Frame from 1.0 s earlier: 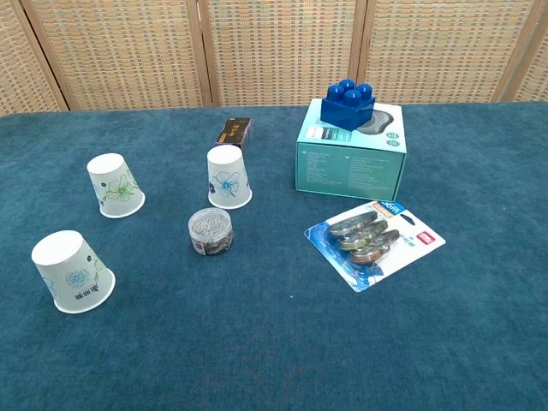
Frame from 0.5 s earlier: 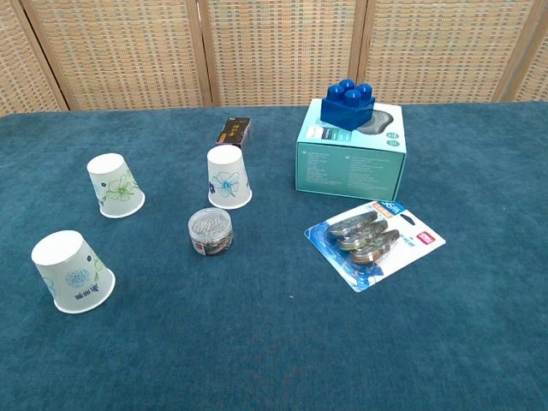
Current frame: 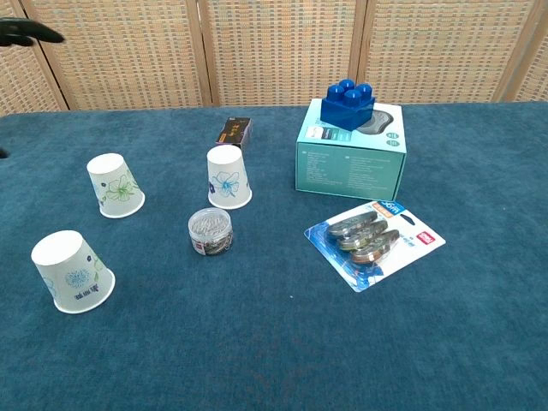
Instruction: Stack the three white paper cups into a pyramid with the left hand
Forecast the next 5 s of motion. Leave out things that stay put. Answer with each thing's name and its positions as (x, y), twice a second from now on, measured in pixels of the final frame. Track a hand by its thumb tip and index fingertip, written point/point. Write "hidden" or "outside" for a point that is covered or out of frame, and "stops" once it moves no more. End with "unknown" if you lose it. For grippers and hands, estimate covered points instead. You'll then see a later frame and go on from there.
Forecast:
white paper cup with blue flower: (229, 176) (229, 176) (229, 176) (229, 169) (213, 156) (181, 177) (159, 231) (141, 259) (130, 267) (128, 271) (128, 271)
left robot hand: (8, 155)/(63, 39) (163, 167)/(199, 108) (214, 180)/(238, 142) (225, 175)/(241, 144) (206, 162)/(227, 130) (167, 185)/(198, 150) (145, 240)/(177, 206) (127, 269)/(159, 235) (111, 277)/(153, 238) (108, 214)/(171, 122) (104, 183)/(140, 111)

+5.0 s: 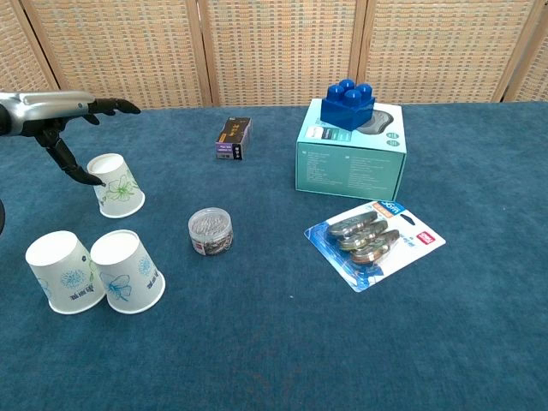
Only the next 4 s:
white paper cup with green flower: (116, 186) (116, 186) (113, 182) (118, 150) (90, 167) (68, 212) (70, 215) (72, 217) (74, 220)
left robot hand: (104, 183)/(140, 111) (116, 191)/(139, 154) (113, 185)/(122, 159) (115, 153)/(128, 123) (80, 174)/(112, 136) (57, 223)/(92, 182) outside outside outside

